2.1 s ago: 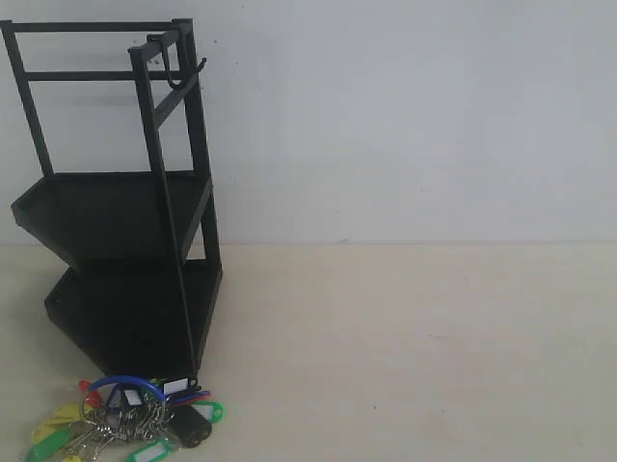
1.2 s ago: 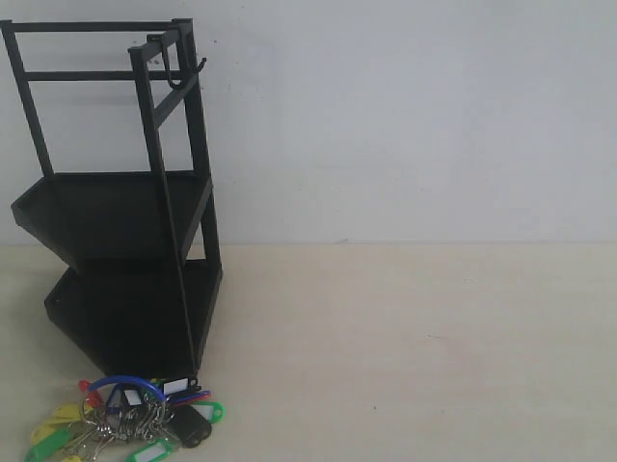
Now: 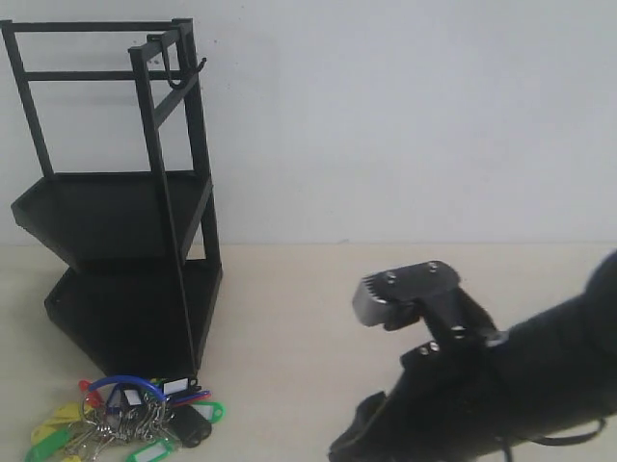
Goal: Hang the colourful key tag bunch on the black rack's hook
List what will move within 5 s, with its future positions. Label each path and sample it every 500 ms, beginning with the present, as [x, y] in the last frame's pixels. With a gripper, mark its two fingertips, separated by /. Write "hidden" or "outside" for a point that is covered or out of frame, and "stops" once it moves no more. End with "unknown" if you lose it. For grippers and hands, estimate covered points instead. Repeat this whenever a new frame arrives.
colourful key tag bunch: [125, 422] [125, 422] [125, 422] [125, 422] [125, 422] [127, 422] [129, 423] [191, 358] [243, 339] [273, 307] [274, 296]
black robot gripper: [333, 455]/[364, 407] [181, 427]/[200, 380] [125, 444]/[141, 398] [111, 452]/[125, 404] [104, 460]/[119, 417] [99, 451]/[112, 419] [94, 432]/[105, 411] [157, 325]/[148, 308] [180, 292]/[168, 274] [203, 289]/[191, 268] [209, 280]/[198, 260]

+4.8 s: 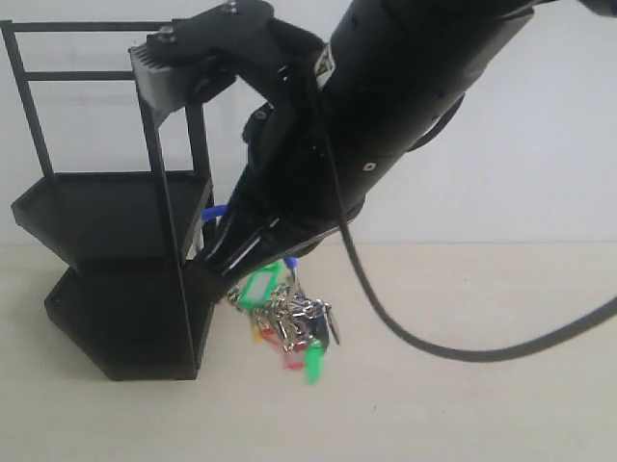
colourful key tag bunch: [274, 295] [274, 298] [270, 230] [260, 126] [247, 131] [234, 141] [220, 152] [203, 167] [216, 163] [186, 167] [188, 167]
black robot gripper: [202, 290]/[190, 269] [221, 265]/[210, 245] [220, 190]/[210, 169] [195, 109]/[186, 89] [178, 127]/[173, 109] [163, 138]/[162, 119] [147, 149]/[151, 130] [135, 153]/[155, 113] [157, 119]/[177, 82] [198, 146]/[196, 124] [321, 281]/[320, 241]

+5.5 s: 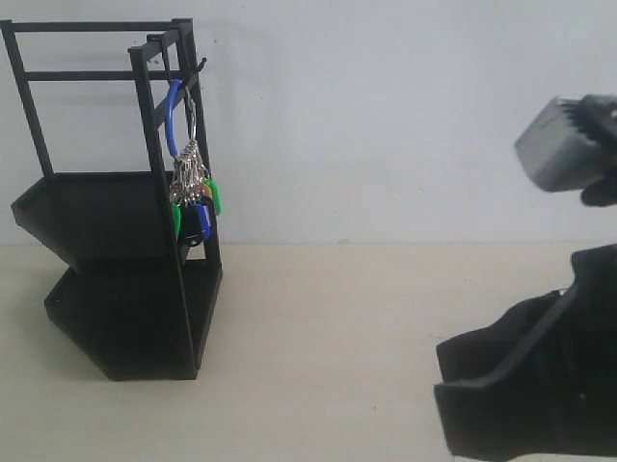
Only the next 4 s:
black robot gripper: [443, 416]/[444, 358] [489, 400]/[463, 345] [615, 393]/[606, 346] outside outside outside outside outside outside

